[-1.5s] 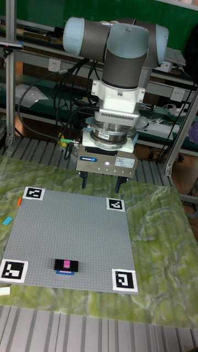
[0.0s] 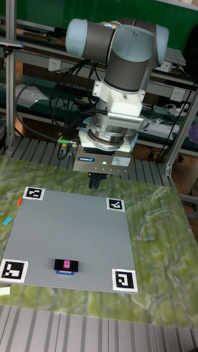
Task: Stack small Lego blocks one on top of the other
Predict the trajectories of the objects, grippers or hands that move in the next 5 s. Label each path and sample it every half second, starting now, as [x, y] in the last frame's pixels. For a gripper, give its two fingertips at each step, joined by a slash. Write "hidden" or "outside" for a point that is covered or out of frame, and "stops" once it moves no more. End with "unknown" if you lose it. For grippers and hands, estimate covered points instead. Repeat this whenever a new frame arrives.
robot gripper: [91, 188]/[96, 189] [93, 188]/[98, 189] [94, 188]/[99, 188] [95, 187]/[100, 187] [96, 186]/[101, 187] [96, 186]/[102, 186] [96, 187]/[101, 187] [95, 188]/[101, 188] [88, 200]/[94, 200] [78, 219]/[83, 218] [70, 232]/[75, 231]

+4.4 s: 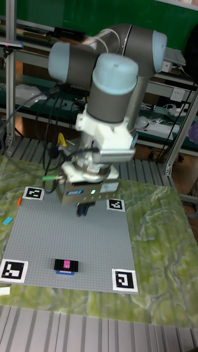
robot gripper: [79, 216]/[85, 216] [71, 229]/[77, 229] [63, 242]/[69, 241] [47, 249]/[54, 248] [30, 260]/[36, 259] [12, 275]/[19, 274] [1, 283]/[8, 283] [1, 282]/[6, 282] [0, 282]/[4, 281] [0, 282]/[3, 282] [0, 289]/[8, 288]

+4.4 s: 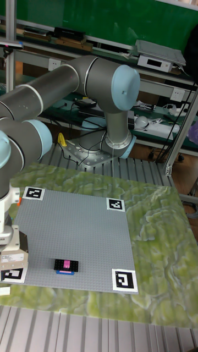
robot gripper: [0, 281]/[2, 281] [0, 287]/[7, 287] [0, 294]/[11, 293] [0, 290]/[8, 289] [0, 283]/[4, 282] [0, 278]/[0, 277] outside outside outside outside outside

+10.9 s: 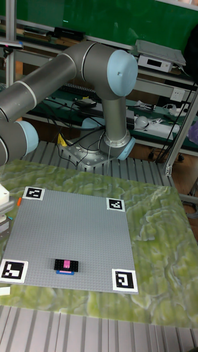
lime green Lego brick: hidden hidden [11, 251] [16, 252] [22, 252] [32, 253] [43, 254] [53, 257] [62, 260] [68, 261] [68, 262]
robot gripper: outside outside [6, 254]/[16, 251] [11, 254]/[21, 253] [17, 254]/[27, 254] [27, 255]/[37, 254] [38, 256]/[47, 256] [48, 258]/[57, 259] [57, 261]/[67, 262] [63, 263]/[73, 264] [63, 264]/[72, 265]

